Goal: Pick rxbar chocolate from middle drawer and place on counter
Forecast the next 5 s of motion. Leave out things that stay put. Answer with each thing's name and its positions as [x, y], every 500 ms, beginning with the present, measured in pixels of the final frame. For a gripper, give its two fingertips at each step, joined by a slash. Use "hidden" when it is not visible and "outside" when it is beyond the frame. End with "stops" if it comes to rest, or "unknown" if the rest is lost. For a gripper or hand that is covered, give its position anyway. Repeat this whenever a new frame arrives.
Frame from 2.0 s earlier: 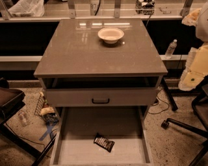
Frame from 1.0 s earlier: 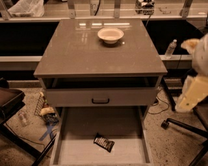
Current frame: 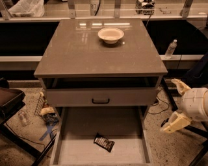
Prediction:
robot gripper with yellow fingers: [161, 130]/[172, 80] [158, 131]/[170, 82] [140, 135]/[156, 93] [121, 141]/[139, 106] [116, 143]/[134, 110] [113, 147]/[130, 115] [105, 154]/[121, 124] [102, 157]/[118, 126] [100, 157]/[114, 128] [99, 156]/[111, 129] [98, 156]/[109, 130]

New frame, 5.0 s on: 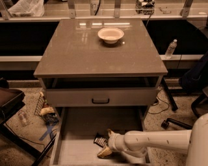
black rxbar chocolate bar: [104, 143] [103, 144] [100, 148] [101, 147] [104, 145] [117, 130] [125, 124] [129, 125] [128, 121] [128, 101] [129, 79]
robot gripper with yellow fingers: [98, 156]/[109, 130] [98, 154]/[104, 136] [98, 153]/[100, 142] [99, 152]/[101, 141] [100, 148]/[103, 138] [114, 134]/[116, 123] [123, 129]/[124, 118] [128, 131]/[128, 118] [126, 126]/[126, 113] [125, 106]/[126, 93] [125, 83]/[127, 72]

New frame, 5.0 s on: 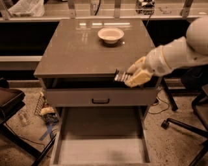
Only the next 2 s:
black rxbar chocolate bar: [129, 79] [126, 60] [121, 54] stops
robot gripper with yellow fingers: [125, 83]/[127, 72] [123, 63]/[125, 53] [117, 57]/[120, 49] stops

